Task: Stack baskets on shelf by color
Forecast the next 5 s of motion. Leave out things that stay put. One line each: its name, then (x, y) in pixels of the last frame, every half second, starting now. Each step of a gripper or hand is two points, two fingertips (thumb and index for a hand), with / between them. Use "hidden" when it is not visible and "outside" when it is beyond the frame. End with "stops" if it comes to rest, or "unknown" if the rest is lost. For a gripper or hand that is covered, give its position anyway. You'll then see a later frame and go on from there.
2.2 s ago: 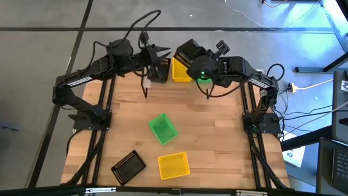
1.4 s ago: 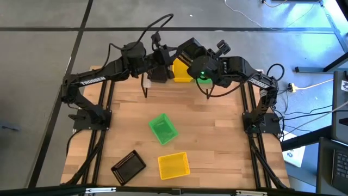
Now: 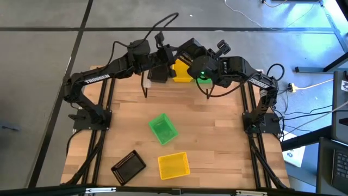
black plastic basket: (190, 52) (190, 52) (190, 52) (187, 55) (177, 60) (167, 61) (158, 63) (158, 65) (159, 67) stops
human hand on the left: outside outside outside outside outside outside (108, 183)/(115, 179) (116, 178)/(123, 173) (121, 175)/(128, 170) outside outside
robot's left gripper: (182, 48)/(183, 50) (182, 45)/(183, 48) (181, 43)/(181, 43) (181, 48)/(181, 48) (165, 47)/(165, 47) (153, 45)/(153, 45) (154, 49)/(154, 49) (155, 51)/(155, 51) (158, 51)/(158, 52) (157, 46)/(157, 48) (151, 64)/(151, 66)
robot's right gripper: (202, 50)/(202, 50) (202, 49)/(202, 49) (201, 50)/(201, 50) (195, 54)/(198, 50) (193, 58)/(197, 53) (187, 73)/(189, 67) (186, 79)/(186, 73) (186, 79)/(186, 73) (186, 79)/(186, 73) (187, 76)/(187, 70) (193, 85)/(193, 80)

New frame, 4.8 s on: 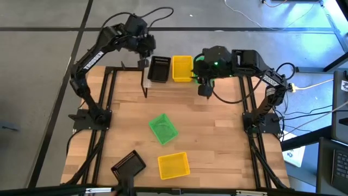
green plastic basket: (163, 129) (163, 129) (163, 129) (163, 129) (163, 129) (163, 129) (165, 129) (172, 130) (180, 115) (199, 75) (207, 59)
robot's left gripper: (154, 51)/(154, 53) (147, 81)/(146, 83) (137, 94)/(136, 96) (127, 94)/(126, 96) (128, 93)/(128, 95) (129, 95)/(129, 97) (129, 95)/(129, 97) (129, 95)/(129, 97) (129, 91)/(129, 93) (138, 85)/(138, 87) (146, 79)/(147, 81)
robot's right gripper: (190, 77)/(191, 71) (195, 98)/(194, 93) (184, 116)/(184, 111) (175, 121)/(177, 117) (171, 123)/(173, 119) (169, 123)/(172, 120) (170, 123)/(172, 120) (173, 124)/(173, 124) (181, 108)/(181, 108) (205, 67)/(205, 67) (218, 56)/(218, 56)

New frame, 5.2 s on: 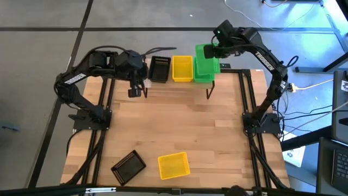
green plastic basket: (208, 59) (206, 64) (204, 65) (203, 65) (203, 65) (203, 68) stops
robot's left gripper: (146, 76)/(146, 78) (146, 76)/(146, 78) (146, 76)/(146, 78) (146, 76)/(146, 78) (146, 76)/(146, 78) (146, 76)/(146, 78) (146, 76)/(146, 78) (146, 76)/(146, 78) (146, 75)/(146, 78) (146, 75)/(146, 78) (140, 81)/(140, 83)
robot's right gripper: (214, 56)/(214, 56) (212, 61)/(212, 61) (210, 61)/(212, 61) (209, 60)/(211, 60) (209, 59)/(210, 59) (209, 58)/(212, 58) (209, 52)/(212, 52) (209, 56)/(210, 56) (211, 57)/(211, 57) (209, 59)/(209, 59) (203, 77)/(203, 77)

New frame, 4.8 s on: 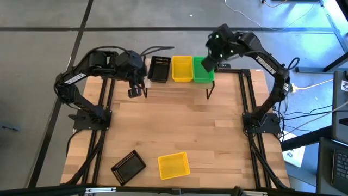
yellow plastic basket: (174, 166) (174, 166) (174, 166) (174, 166) (174, 166) (174, 166) (174, 164) (177, 157) (172, 135) (175, 106) (177, 77)
robot's left gripper: (144, 77)/(144, 79) (140, 87)/(140, 89) (136, 97)/(136, 99) (130, 98)/(130, 100) (126, 96)/(126, 98) (127, 95)/(126, 97) (127, 95)/(126, 97) (127, 93)/(127, 95) (125, 92)/(125, 94) (128, 80)/(129, 83) (130, 63)/(131, 65)
robot's right gripper: (205, 61)/(205, 61) (199, 104)/(199, 104) (190, 127)/(190, 127) (186, 144)/(184, 140) (180, 153)/(178, 150) (176, 157)/(174, 154) (176, 157)/(175, 154) (176, 149)/(176, 149) (172, 126)/(172, 126) (177, 98)/(177, 98) (179, 65)/(179, 65)

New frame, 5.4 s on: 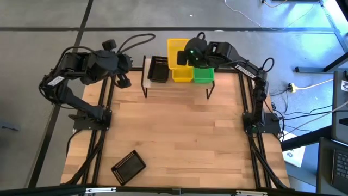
yellow plastic basket: (179, 54) (186, 55) (184, 60) (183, 66) (179, 67) stops
robot's left gripper: (132, 57)/(133, 60) (135, 62)/(135, 64) (135, 62)/(136, 64) (135, 62)/(136, 64) (135, 62)/(136, 64) (128, 69)/(129, 71) (128, 102)/(129, 104) (124, 126)/(124, 127) (128, 143)/(129, 144) (130, 150)/(131, 151) (129, 151)/(130, 153)
robot's right gripper: (187, 60)/(187, 60) (195, 61)/(195, 61) (193, 65)/(193, 65) (191, 70)/(192, 70) (187, 68)/(190, 68) (185, 56)/(188, 56) (174, 76)/(174, 73) (175, 103)/(173, 100) (179, 121)/(176, 118) (175, 119)/(173, 117) (175, 119)/(173, 117)

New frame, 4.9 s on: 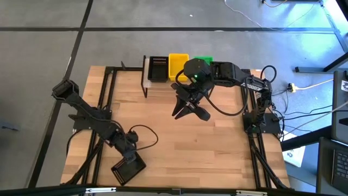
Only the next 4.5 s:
black plastic basket: (128, 168) (128, 168) (128, 168) (126, 167) (126, 146) (131, 118) (140, 83) (150, 64) (153, 62) (157, 60)
robot's left gripper: (130, 151)/(130, 152) (129, 152)/(130, 153) (131, 154)/(131, 155) (131, 153)/(131, 154) (127, 143)/(127, 143) (129, 106)/(129, 106) (135, 65)/(135, 65) (148, 53)/(148, 53) (154, 53)/(154, 53) (154, 50)/(154, 50)
robot's right gripper: (175, 119)/(173, 117) (175, 119)/(173, 117) (175, 119)/(173, 117) (175, 119)/(173, 117) (169, 109)/(168, 106) (170, 92)/(170, 89) (176, 82)/(177, 78) (181, 71)/(182, 67) stops

